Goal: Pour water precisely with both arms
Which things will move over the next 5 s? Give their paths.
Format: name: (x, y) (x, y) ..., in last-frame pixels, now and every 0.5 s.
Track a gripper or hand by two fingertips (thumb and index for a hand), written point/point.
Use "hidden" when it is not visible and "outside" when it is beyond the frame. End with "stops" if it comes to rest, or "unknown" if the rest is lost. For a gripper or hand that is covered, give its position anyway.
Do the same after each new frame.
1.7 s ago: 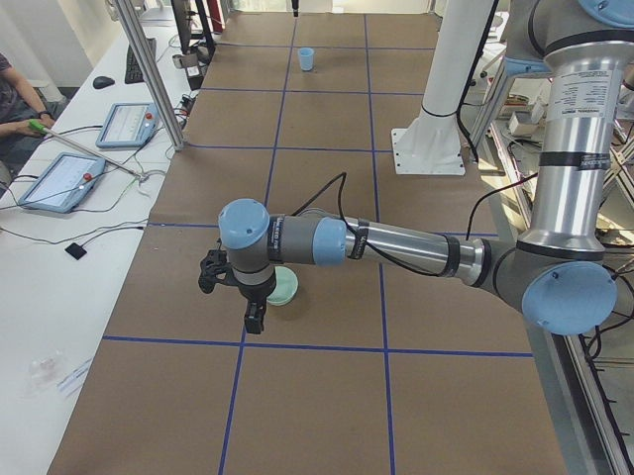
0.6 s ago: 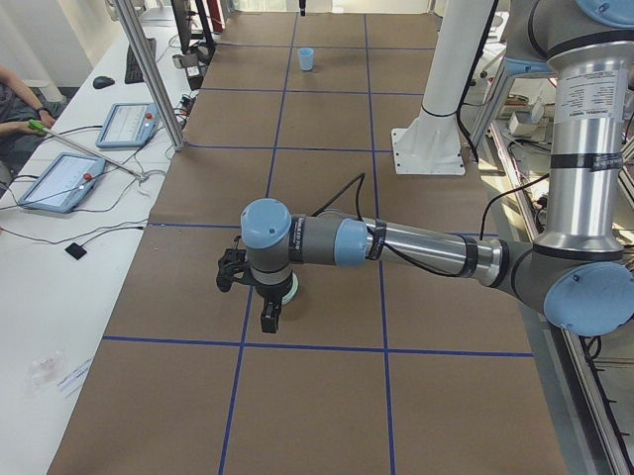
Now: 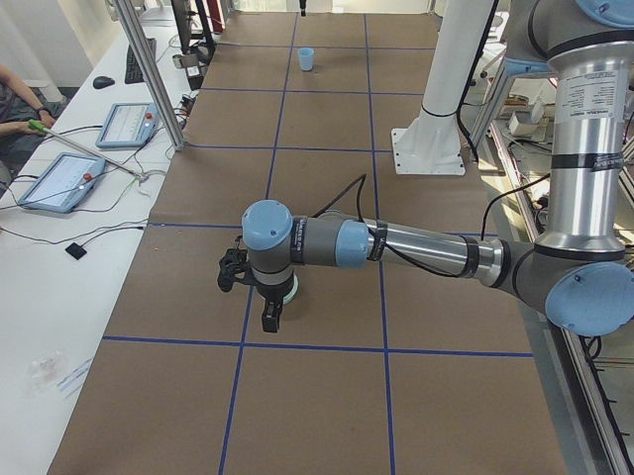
light green bowl: (278, 286) (278, 286) (278, 286) (278, 286) (279, 286) (280, 285) (280, 285) hidden hidden (302, 142) (307, 142)
robot's left gripper: (274, 326)/(282, 291) (274, 321)/(283, 287) (272, 311)/(280, 280) (275, 311)/(281, 283) (274, 315)/(281, 288) (276, 321)/(281, 301) (278, 290)/(278, 289) (277, 230)/(277, 230) (295, 177)/(294, 177) (307, 154)/(307, 154) (311, 153)/(311, 152)

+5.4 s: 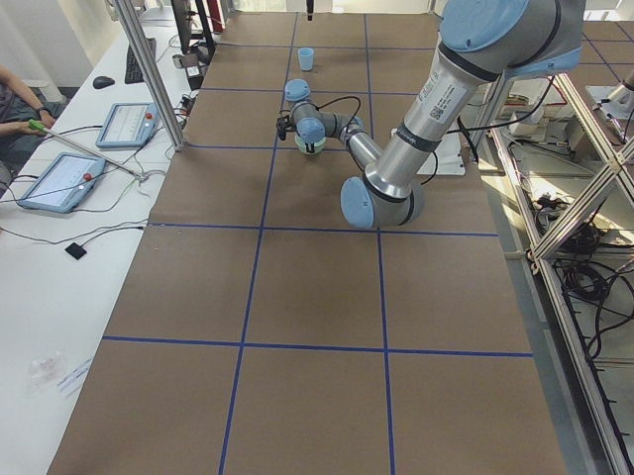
hand on the left: (39, 124)/(44, 132) outside outside outside outside outside outside outside (14, 72)/(8, 69) outside outside
robot's left gripper: (313, 152)/(313, 152) (314, 152)/(314, 151) (316, 153)/(316, 151) (315, 152)/(314, 145) (307, 140)/(305, 123) (309, 145)/(307, 127) (307, 148)/(305, 130) (305, 151)/(303, 134) stops
robot's right gripper: (310, 18)/(309, 10) (310, 18)/(309, 10) (310, 18)/(309, 10) (310, 19)/(309, 11) (314, 26)/(310, 18) (319, 38)/(313, 32) (324, 42)/(315, 36) (324, 47)/(313, 40) (322, 53)/(312, 46) (320, 58)/(310, 51) (316, 60)/(306, 52)

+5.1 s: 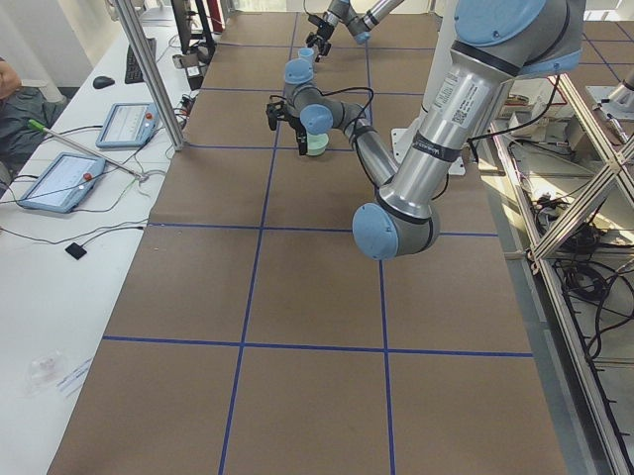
light blue cup: (306, 59) (306, 59) (305, 59) (304, 58) (301, 57) (299, 72) (297, 89) (306, 100) (310, 106) (312, 112) (314, 116)
robot's left gripper: (303, 155)/(300, 137) (303, 156)/(300, 138) (303, 156)/(300, 138) (303, 156)/(300, 137) (300, 155)/(298, 136) (291, 170)/(291, 151) (281, 183)/(282, 164) (272, 195)/(275, 176) (271, 203)/(274, 184) stops
robot's right gripper: (315, 60)/(305, 52) (312, 61)/(302, 54) (310, 62)/(301, 55) (308, 63)/(301, 57) (302, 62)/(295, 56) (294, 73)/(286, 66) (301, 95)/(293, 86) (313, 110)/(304, 99) (318, 120)/(308, 108) stops

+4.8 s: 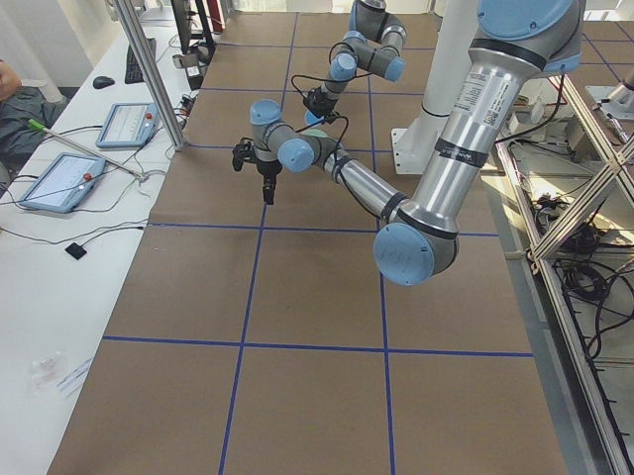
light blue cup: (314, 116) (313, 117) (314, 116) (316, 116) (317, 112) (318, 105) (318, 97) (314, 81) (309, 64) (305, 54) (303, 54)
robot's right gripper: (323, 121)/(311, 109) (322, 121)/(310, 110) (323, 117)/(310, 107) (325, 115)/(312, 106) (326, 116)/(313, 106) (326, 118)/(316, 105) (324, 108)/(317, 96) (314, 86)/(309, 76) (309, 63)/(307, 55) (307, 58)/(305, 51) (302, 57)/(301, 51)

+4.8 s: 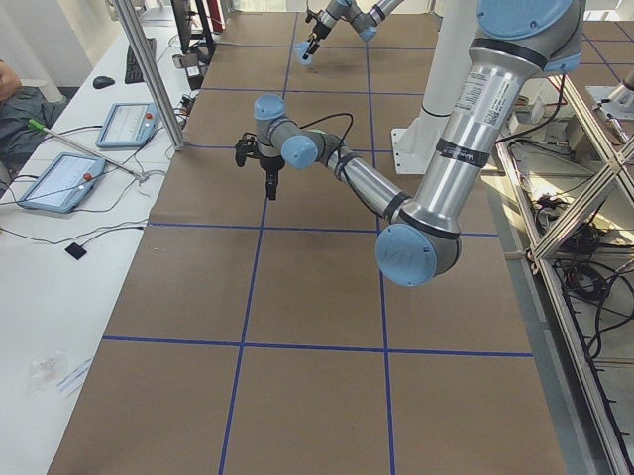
robot's left gripper: (273, 200)/(275, 180) (273, 200)/(275, 180) (273, 200)/(275, 180) (273, 200)/(276, 180) (273, 200)/(276, 180) (273, 199)/(276, 179) (275, 197)/(277, 177) (287, 184)/(287, 164) (308, 162)/(308, 144) (312, 158)/(313, 142) (314, 156)/(314, 143)
robot's right gripper: (304, 57)/(303, 51) (299, 56)/(298, 50) (301, 61)/(300, 55) (304, 64)/(302, 58) (307, 63)/(304, 54) (316, 57)/(312, 49) (324, 54)/(320, 47) (323, 43)/(318, 37) (313, 29)/(308, 21) (303, 16)/(298, 8) (301, 13)/(296, 5)

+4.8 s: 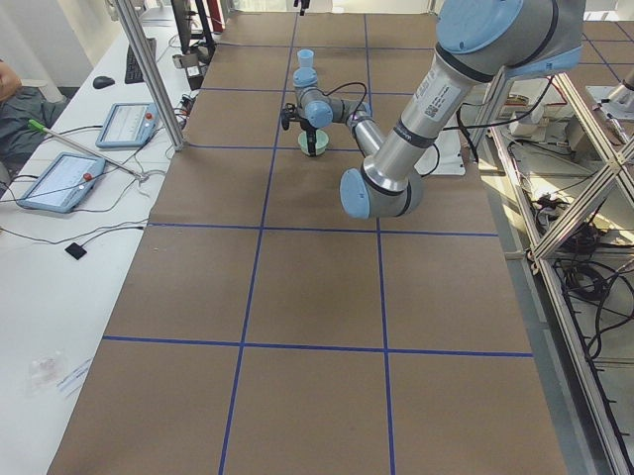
light green bowl: (313, 142) (312, 141) (310, 140) (304, 159) (300, 189) (299, 229) (298, 269) (297, 283) stops
robot's left gripper: (314, 157)/(314, 142) (314, 156)/(314, 147) (313, 150)/(313, 150) (301, 153)/(301, 153) (297, 210)/(297, 209) (291, 269)/(291, 269) (293, 288)/(293, 287) (287, 294)/(294, 275) (262, 301)/(273, 272) (255, 302)/(266, 272) (257, 313)/(269, 281)

